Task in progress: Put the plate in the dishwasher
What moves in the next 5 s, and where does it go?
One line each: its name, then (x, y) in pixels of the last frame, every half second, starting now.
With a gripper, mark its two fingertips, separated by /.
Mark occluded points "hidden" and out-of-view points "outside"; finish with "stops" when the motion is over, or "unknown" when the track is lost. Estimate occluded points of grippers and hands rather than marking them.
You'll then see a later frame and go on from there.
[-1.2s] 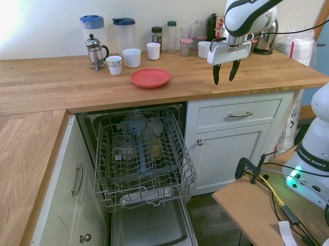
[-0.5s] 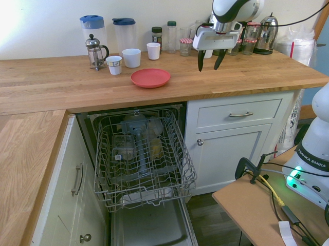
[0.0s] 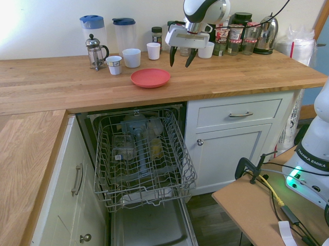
red plate: (150, 78) (150, 78) (149, 78) (148, 78) (147, 78) (146, 78) (147, 66) (144, 52) (139, 42) (129, 43) (115, 51)
robot gripper: (171, 67)/(186, 67) (161, 71)/(176, 73) (154, 74)/(169, 77) (153, 76)/(167, 79) (158, 77)/(166, 78) (162, 78)/(165, 78) (162, 63)/(165, 63) (157, 41)/(159, 41) (149, 24)/(150, 24) (139, 23)/(141, 23) (127, 36)/(129, 36)

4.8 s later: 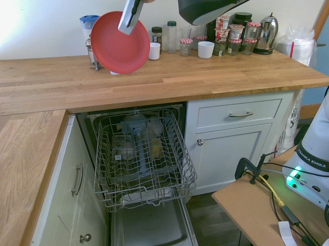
red plate: (120, 43) (107, 63) (108, 76) (112, 97) (116, 118) (118, 133) (120, 146) (119, 152) (119, 159) (119, 163) (120, 165)
robot gripper: (131, 26)/(133, 26) (121, 52)/(122, 52) (123, 67)/(124, 67) (127, 90)/(128, 89) (130, 113)/(131, 112) (131, 130)/(133, 129) (132, 144)/(133, 143) (132, 151)/(133, 150) (131, 158)/(132, 157) (130, 163)/(132, 161) (128, 169)/(132, 160)

